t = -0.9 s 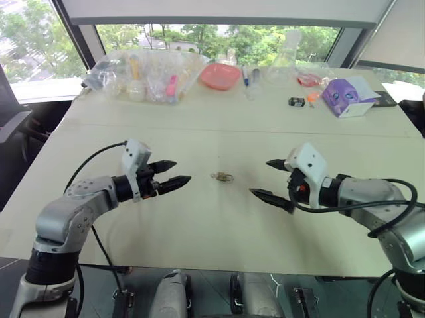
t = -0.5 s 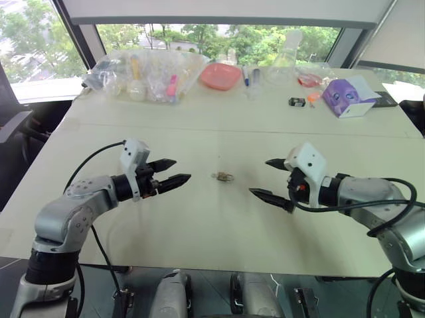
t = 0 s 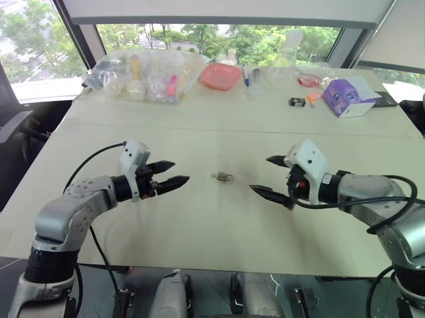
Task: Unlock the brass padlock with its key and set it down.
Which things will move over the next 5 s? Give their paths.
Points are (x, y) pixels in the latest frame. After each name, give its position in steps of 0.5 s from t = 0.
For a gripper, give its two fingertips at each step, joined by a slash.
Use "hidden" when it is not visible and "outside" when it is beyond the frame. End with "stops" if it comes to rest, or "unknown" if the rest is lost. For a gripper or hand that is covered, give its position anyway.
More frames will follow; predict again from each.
brass padlock: (224, 177) (220, 176) (218, 178) (217, 178) (214, 154) (212, 139) (212, 139) (212, 140) (211, 139) (212, 136) (212, 135)
small silver key: (214, 176) (210, 176) (209, 177) (209, 176) (206, 152) (204, 137) (203, 138) (203, 140) (203, 135) stops
left gripper: (175, 164)/(190, 177) (169, 167)/(176, 189) (170, 167)/(179, 188) (171, 166)/(180, 187) (190, 148)/(194, 157) (202, 136)/(204, 139) (203, 137)/(205, 140) (202, 137)/(205, 143) (205, 130)/(209, 139) (207, 131)/(211, 137) (208, 130)/(212, 135)
right gripper: (266, 159)/(249, 185) (240, 154)/(229, 180) (227, 165)/(220, 182) (215, 174)/(213, 182) (212, 148)/(210, 157) (210, 133)/(207, 142) (209, 133)/(207, 142) (209, 134)/(207, 143) (208, 133)/(205, 144) (208, 131)/(206, 142) (219, 124)/(210, 139)

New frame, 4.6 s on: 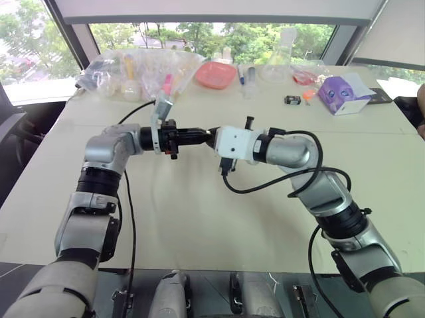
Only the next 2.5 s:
brass padlock: (212, 135) (213, 135) (213, 135) (216, 138) (228, 157) (239, 180)
small silver key: (205, 133) (204, 133) (204, 132) (205, 136) (218, 154) (232, 175)
left gripper: (208, 131)/(212, 136) (209, 130)/(212, 135) (209, 129)/(213, 134) (212, 133)/(215, 137) (226, 151)/(228, 154) (238, 173)/(240, 176)
right gripper: (208, 131)/(206, 141) (221, 122)/(211, 138) (235, 113)/(217, 135) (244, 116)/(222, 142) (257, 147)/(239, 175) (268, 171)/(252, 199)

